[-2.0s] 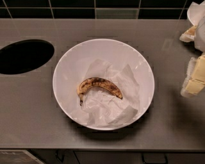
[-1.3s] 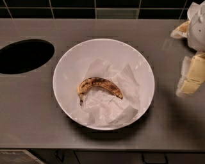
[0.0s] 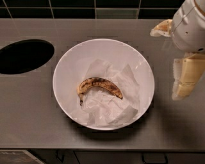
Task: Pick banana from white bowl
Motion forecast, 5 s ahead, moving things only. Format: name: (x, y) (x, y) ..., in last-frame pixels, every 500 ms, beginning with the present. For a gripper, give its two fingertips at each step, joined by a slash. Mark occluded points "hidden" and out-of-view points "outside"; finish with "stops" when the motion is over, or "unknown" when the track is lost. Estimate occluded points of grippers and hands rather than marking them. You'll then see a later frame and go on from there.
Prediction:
robot gripper: (152, 34)/(176, 98) (146, 29)/(167, 94) (137, 28)/(154, 89) (127, 29)/(143, 86) (120, 31)/(131, 86) (113, 34)/(119, 87) (111, 35)/(114, 87) (107, 43)/(108, 91) (107, 49)/(105, 92) (106, 54)/(103, 91) (104, 61)/(102, 87)

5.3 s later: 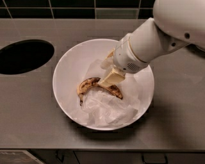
robot gripper: (102, 66)/(101, 84) (101, 67)/(100, 87) (101, 69)/(99, 89) (101, 70)/(99, 91) (101, 71)/(99, 93) (100, 73)/(98, 93) (100, 74)/(99, 94) (100, 75)/(98, 92) (100, 77)/(98, 90) (100, 76)/(98, 87) (101, 72)/(100, 83)

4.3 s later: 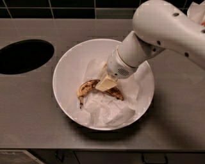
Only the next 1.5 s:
brown-spotted banana: (98, 87) (100, 83) (101, 79) (102, 77)
robot gripper: (100, 78)/(98, 88) (101, 73)/(99, 84) (102, 69)/(101, 81) (102, 66)/(102, 78)

